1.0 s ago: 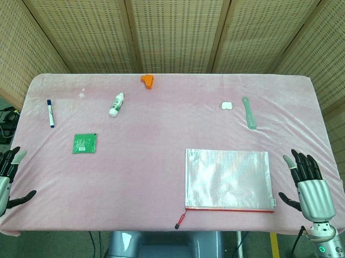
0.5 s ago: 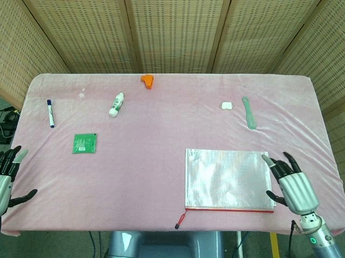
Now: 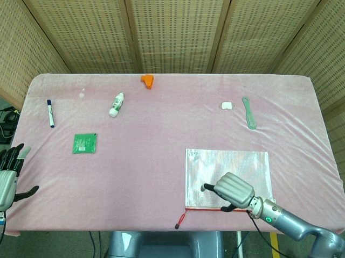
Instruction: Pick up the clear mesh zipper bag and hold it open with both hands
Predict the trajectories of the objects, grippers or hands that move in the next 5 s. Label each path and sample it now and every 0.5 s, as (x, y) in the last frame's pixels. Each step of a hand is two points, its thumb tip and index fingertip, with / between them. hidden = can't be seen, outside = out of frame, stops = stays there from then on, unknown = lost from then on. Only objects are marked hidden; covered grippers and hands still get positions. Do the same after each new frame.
clear mesh bag with red zipper: (228, 180) (228, 180) (228, 180) (228, 180) (228, 180) (228, 180) (226, 181) (218, 181) (208, 178) (196, 176) (192, 177)
left robot hand: (38, 187)/(30, 148) (38, 186)/(30, 147) (37, 185)/(30, 146) (37, 185)/(29, 145) (37, 185)/(29, 145) (37, 185)/(28, 145) (37, 185)/(28, 145) (36, 184)/(27, 145) (35, 184)/(26, 145) (38, 182)/(29, 143) (66, 175)/(63, 137)
right robot hand: (222, 209)/(202, 190) (199, 219)/(186, 208) (186, 224)/(177, 217) (182, 223)/(176, 218) (182, 222)/(177, 219) (181, 222)/(178, 220) (178, 220)/(175, 218) (172, 205)/(170, 203) (167, 182)/(166, 178) (162, 170)/(162, 167) (161, 173)/(161, 170)

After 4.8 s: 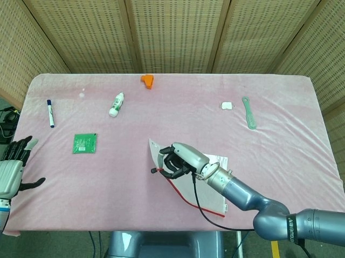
clear mesh bag with red zipper: (192, 176) (192, 178) (192, 178) (193, 178) (193, 177) (194, 175) (192, 169) (186, 155) (177, 144) (166, 138) (160, 136)
left robot hand: (45, 178)/(38, 139) (97, 170)/(101, 133) (137, 176)/(146, 150) (149, 177)/(154, 160) (158, 175)/(160, 167) (158, 167)/(160, 165) (158, 163)/(161, 160) (158, 160)/(161, 157) (156, 154)/(159, 150) (148, 144)/(151, 141) (134, 135)/(136, 132)
right robot hand: (161, 171)/(161, 168) (162, 176)/(161, 173) (161, 172)/(161, 169) (163, 171)/(163, 168) (165, 170)/(165, 166) (168, 171)/(167, 168) (170, 174)/(169, 171) (171, 176)/(170, 173) (171, 175)/(171, 172) (181, 173)/(181, 170) (198, 168)/(198, 166)

